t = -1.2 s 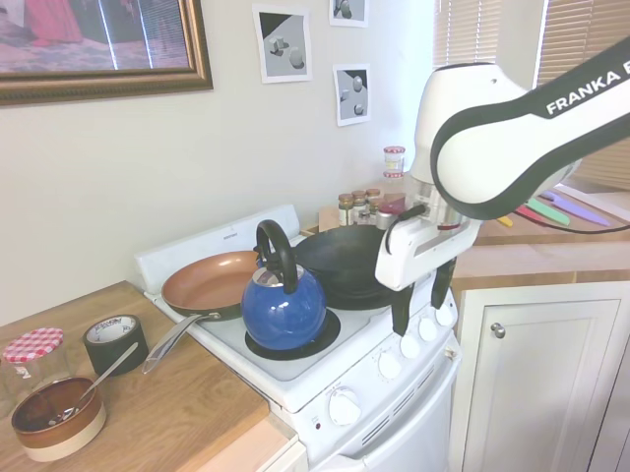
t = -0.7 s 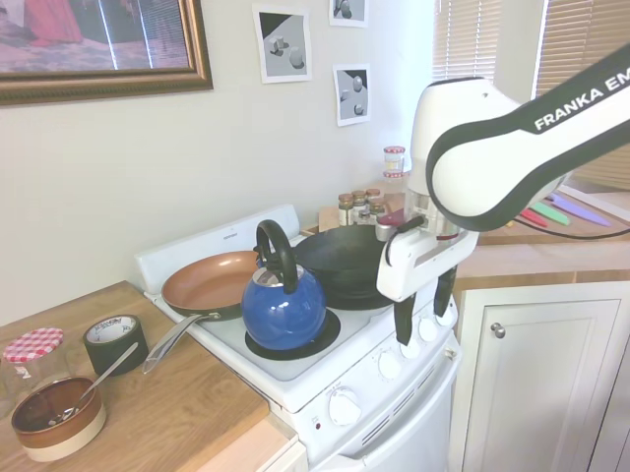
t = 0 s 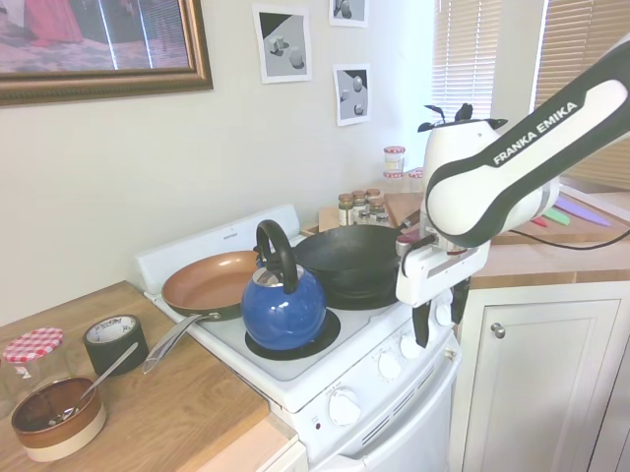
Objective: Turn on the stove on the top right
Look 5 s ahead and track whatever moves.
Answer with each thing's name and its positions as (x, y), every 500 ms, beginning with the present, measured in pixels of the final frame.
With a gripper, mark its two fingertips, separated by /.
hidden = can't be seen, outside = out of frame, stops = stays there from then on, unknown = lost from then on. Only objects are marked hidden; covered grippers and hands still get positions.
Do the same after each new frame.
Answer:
gripper: (453, 322)/(425, 341) (453, 315)/(426, 331) (451, 317)/(439, 325) (450, 316)/(447, 317) (448, 321)/(448, 321) (445, 321)/(445, 321) (440, 322)/(440, 322) (435, 320)/(435, 320) (432, 321)/(432, 321) (427, 327)/(427, 327) (424, 328)/(424, 328)

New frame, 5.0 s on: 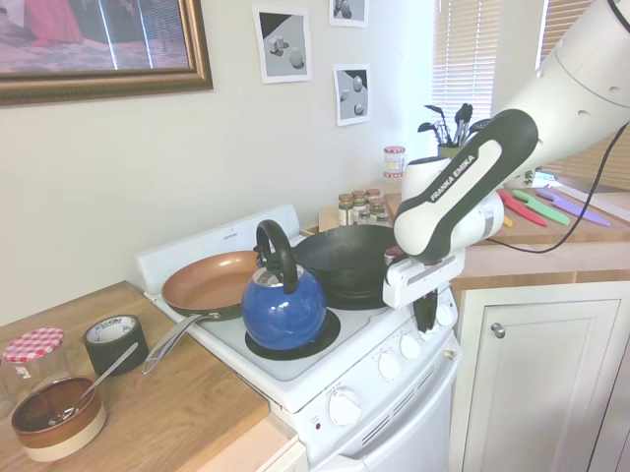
gripper: (424, 328)/(424, 328) (424, 336)/(424, 336) (426, 341)/(426, 341) (430, 341)/(430, 341) (430, 341)/(430, 341) (430, 338)/(430, 338) (433, 339)/(433, 339) (445, 346)/(445, 346) (454, 346)/(453, 348) (460, 337)/(448, 346) (462, 331)/(440, 349)

